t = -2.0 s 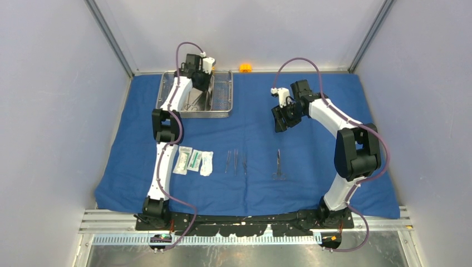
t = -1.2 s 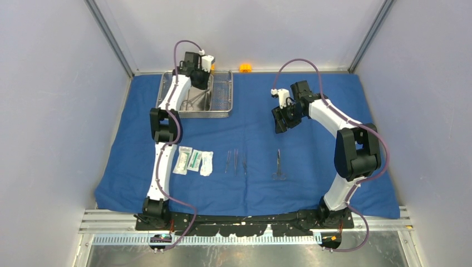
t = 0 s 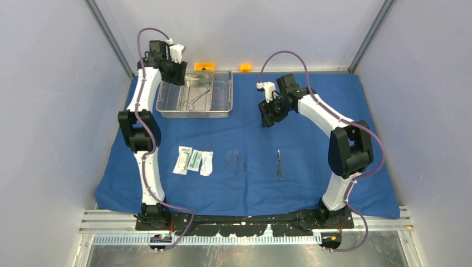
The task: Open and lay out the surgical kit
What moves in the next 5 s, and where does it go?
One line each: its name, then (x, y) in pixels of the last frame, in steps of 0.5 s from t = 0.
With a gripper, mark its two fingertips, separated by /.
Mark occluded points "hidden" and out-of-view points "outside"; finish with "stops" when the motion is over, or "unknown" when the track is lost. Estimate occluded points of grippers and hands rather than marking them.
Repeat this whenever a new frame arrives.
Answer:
wire mesh basket: (195, 94) (197, 94) (214, 96) (240, 99) (258, 99) (266, 99) (271, 100) stops
small steel tray: (196, 93) (203, 93) (225, 95) (255, 98) (276, 98) (284, 97) (288, 99) stops
ring-handled steel forceps: (197, 100) (202, 99) (223, 102) (252, 107) (272, 106) (280, 106) (284, 107) stops
robot's left gripper: (175, 81)/(185, 84) (184, 102)/(190, 103) (209, 106)/(212, 106) (237, 111)/(239, 111) (260, 110)/(262, 109) (272, 111)/(280, 109) (267, 115)/(279, 113) (259, 105)/(271, 107) (253, 106)/(266, 110) (246, 104)/(258, 111) (241, 107)/(253, 113)
robot's right gripper: (263, 126)/(270, 121) (266, 133)/(274, 128) (269, 136)/(277, 130) (282, 128)/(291, 124) (301, 118)/(311, 118) (296, 112)/(306, 113) (291, 99)/(299, 101) (285, 97)/(293, 98) (285, 96)/(290, 97) (288, 95)/(289, 95) (286, 94)/(286, 94)

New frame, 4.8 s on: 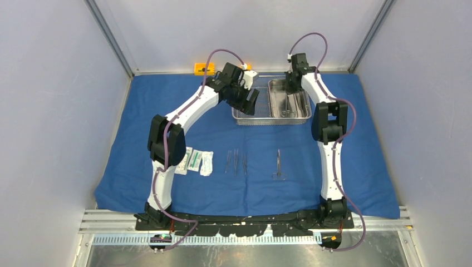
robot's right gripper: (287, 94)/(287, 94) (283, 96)/(289, 97) (286, 103)/(291, 103) (287, 104)/(290, 104) (289, 103)/(291, 103) (289, 103)/(291, 103) (290, 101)/(290, 101) (289, 107)/(291, 107) (290, 107)/(290, 107) (290, 104)/(290, 104) (291, 100)/(291, 100)

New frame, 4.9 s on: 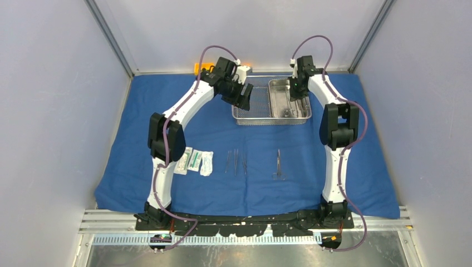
robot's right gripper: (291, 100)/(291, 100) (290, 108)/(295, 108) (290, 112)/(296, 111) (291, 111)/(293, 111) (292, 108)/(292, 108) (293, 105)/(293, 105) (293, 99)/(295, 99) (290, 109)/(297, 107) (292, 109)/(296, 109) stops

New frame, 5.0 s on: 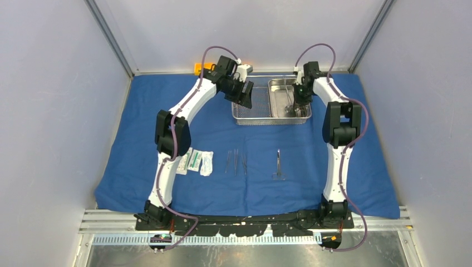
robot's right gripper: (294, 108)/(294, 108) (293, 107)/(293, 107) (294, 98)/(294, 98) (286, 90)/(292, 91) (283, 89)/(288, 89) (286, 88)/(289, 88) (288, 88)/(288, 88) (287, 86)/(287, 86) (288, 77)/(289, 77) (281, 87)/(287, 87) (284, 88)/(286, 88)

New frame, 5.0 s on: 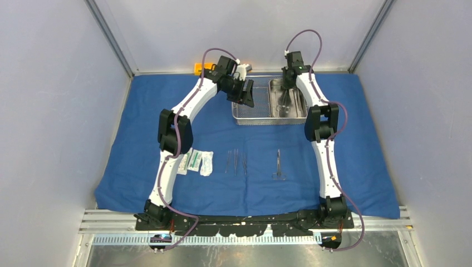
robot's left gripper: (243, 103)/(253, 105) (243, 103)/(253, 105) (245, 99)/(255, 101) (248, 99)/(257, 100) (257, 99)/(264, 97) (257, 99)/(264, 97) (257, 101)/(264, 99) (256, 102)/(263, 101) (256, 102)/(263, 100) (261, 98)/(267, 96) (277, 91)/(282, 90)
robot's right gripper: (285, 88)/(287, 88) (287, 88)/(287, 88) (287, 85)/(287, 85) (286, 86)/(286, 86) (285, 88)/(286, 88) (284, 88)/(289, 87) (286, 87)/(289, 87) (288, 87)/(288, 87) (289, 86)/(289, 86) (289, 80)/(289, 80) (288, 79)/(288, 79)

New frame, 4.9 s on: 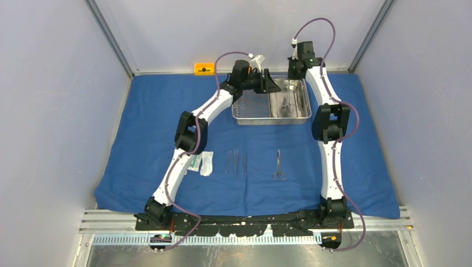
ring-handled steel forceps: (287, 103) (286, 103) (284, 103) (283, 103) (281, 103) (277, 103) (273, 103) (268, 104) (264, 113) (261, 117) (260, 118)
robot's left gripper: (276, 90)/(281, 90) (282, 93)/(287, 93) (284, 93)/(291, 94) (285, 92)/(292, 93) (290, 95)/(292, 95) (292, 93)/(293, 93) (293, 75)/(294, 75) (275, 105)/(276, 105) (270, 112)/(272, 113) stops
robot's right gripper: (288, 78)/(288, 78) (288, 83)/(288, 83) (288, 82)/(288, 82) (288, 81)/(288, 81) (289, 80)/(289, 80) (289, 71)/(297, 72) (297, 64)/(307, 66) (281, 87)/(287, 90) (275, 91)/(280, 95) (268, 95)/(271, 98) (268, 98)/(268, 98)

